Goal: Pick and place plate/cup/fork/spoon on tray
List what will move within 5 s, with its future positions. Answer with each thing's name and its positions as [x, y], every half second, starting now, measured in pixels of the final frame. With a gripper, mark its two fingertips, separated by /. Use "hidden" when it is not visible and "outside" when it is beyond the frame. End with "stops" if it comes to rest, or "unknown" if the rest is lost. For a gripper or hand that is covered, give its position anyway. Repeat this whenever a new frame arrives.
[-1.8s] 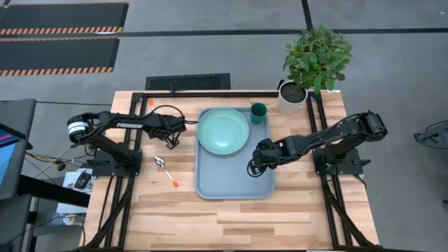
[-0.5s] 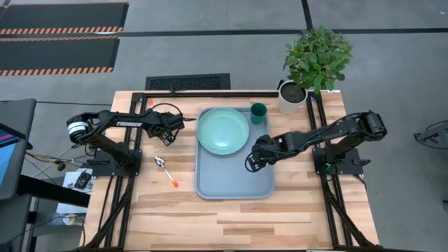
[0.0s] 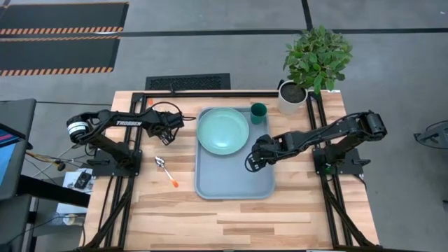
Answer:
fork with orange handle: [155, 116] [155, 116] [156, 116] hidden hidden hidden hidden hidden hidden hidden [173, 134]
robot's left gripper: [156, 122]/[161, 129] [159, 128]/[159, 129] [163, 131]/[163, 131] [173, 134]/[173, 134] [175, 138]/[175, 138] [178, 137]/[178, 137] [179, 140]/[179, 140] [179, 141]/[179, 141] [181, 142]/[181, 142] [181, 141]/[181, 141] [177, 133]/[180, 136]
robot's right gripper: [257, 163]/[265, 159] [257, 163]/[265, 159] [254, 166]/[262, 162] [240, 154]/[244, 149] [222, 134]/[226, 127] [204, 141]/[205, 131] [185, 144]/[185, 134] [183, 144]/[182, 133] [185, 145]/[183, 135] [185, 140]/[185, 138] [182, 136]/[182, 136]

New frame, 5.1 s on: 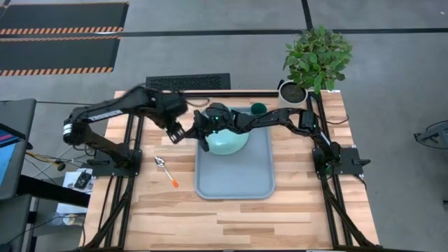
fork with orange handle: [173, 134] [187, 140] [202, 146] [203, 147] [204, 147] [202, 145] [199, 143] [198, 141] [198, 139] [201, 135] [208, 138]
robot's left gripper: [174, 125]/[178, 130] [169, 105]/[172, 111] [190, 122]/[190, 124] [197, 136]/[193, 135] [199, 147]/[193, 145] [195, 145]/[194, 145] [196, 144]/[194, 144] [197, 146]/[191, 145] [195, 145]/[195, 145] [196, 145]/[196, 145] [205, 146]/[205, 146]
robot's right gripper: [182, 138]/[182, 138] [192, 128]/[192, 128] [222, 141]/[222, 141] [233, 148]/[233, 148] [233, 141]/[233, 141] [233, 140]/[233, 140] [229, 134]/[229, 134] [226, 132]/[226, 132] [223, 129]/[223, 128] [228, 112]/[216, 104] [244, 99]/[234, 99]

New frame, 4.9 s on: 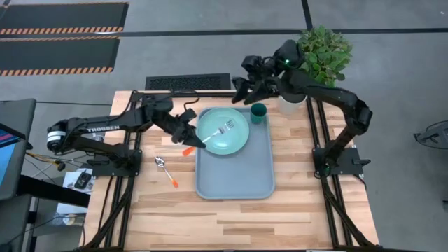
fork with orange handle: [209, 138] [206, 136] [203, 134] [202, 135] [202, 135] [203, 135] [212, 144] [222, 156] [224, 164] [221, 168] [223, 167]
robot's left gripper: [205, 147]/[205, 147] [201, 144]/[201, 144] [200, 142]/[200, 142] [200, 142]/[200, 142] [200, 142]/[200, 142] [201, 138]/[201, 139] [196, 129]/[197, 133] [193, 122]/[195, 125] stops
robot's right gripper: [245, 100]/[233, 100] [234, 112]/[236, 107] [221, 127]/[225, 122] [219, 126]/[221, 122] [219, 126]/[220, 124] [220, 124]/[221, 124] [250, 129]/[251, 129] [247, 161]/[247, 161] [244, 168]/[244, 168] [243, 169]/[243, 169] [245, 168]/[247, 168]

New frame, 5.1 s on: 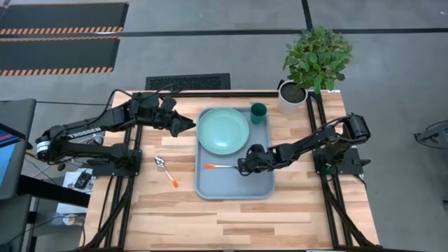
spoon with orange handle: [167, 172] [167, 172] [167, 172] [167, 172] [167, 172] hidden hidden hidden hidden hidden [206, 141]
robot's left gripper: [193, 121]/[195, 124] [192, 122]/[195, 125] [176, 144]/[179, 149] [159, 148]/[167, 147] [166, 159]/[174, 158] [158, 167]/[167, 165] [162, 172]/[170, 169] [164, 169]/[165, 169] [177, 166]/[177, 166] [192, 153]/[192, 153] [211, 141]/[211, 141]
robot's right gripper: [245, 167]/[247, 167] [243, 167]/[249, 167] [254, 164]/[263, 163] [264, 157]/[272, 156] [264, 158]/[271, 155] [263, 157]/[270, 154] [263, 157]/[270, 154] [262, 157]/[269, 154] [250, 150]/[255, 146] [244, 139]/[247, 137] [243, 139]/[246, 136]

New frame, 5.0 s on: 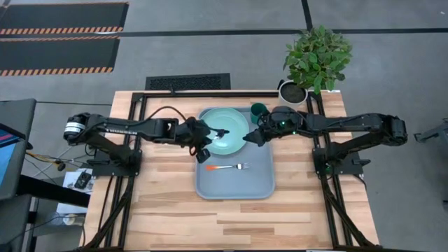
spoon with orange handle: [206, 141] [218, 143] [223, 142] [226, 141] [226, 141] [226, 140] [227, 139] [231, 137] [237, 134] [253, 143] [246, 174]
robot's left gripper: [211, 141]/[211, 141] [221, 143]/[221, 143] [228, 143]/[228, 143] [230, 141]/[230, 141] [231, 140]/[231, 140] [231, 140]/[231, 140] [232, 140]/[232, 140] [230, 132]/[231, 138] [217, 119]/[220, 129] [186, 109]/[191, 116] [178, 111]/[184, 117]
robot's right gripper: [243, 139]/[246, 136] [243, 132]/[247, 130] [245, 138]/[249, 136] [245, 139]/[249, 136] [245, 139]/[249, 136] [246, 137]/[249, 136] [247, 136]/[248, 136] [247, 136]/[247, 136] [249, 132]/[249, 132] [272, 138]/[272, 138] [265, 172]/[265, 172]

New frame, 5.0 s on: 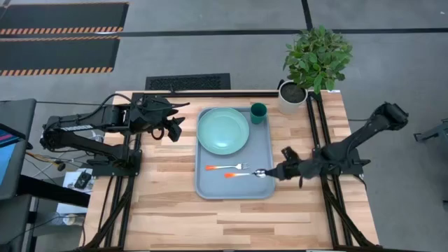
spoon with orange handle: [246, 174] [234, 181] [231, 180] [229, 179] [227, 178] stops
robot's left gripper: [178, 111]/[184, 117] [177, 109]/[183, 116] [174, 107]/[179, 115] [171, 106]/[177, 113] stops
robot's right gripper: [265, 172]/[265, 172] [251, 181]/[251, 181] [243, 178]/[243, 178] [243, 176]/[243, 176] stops

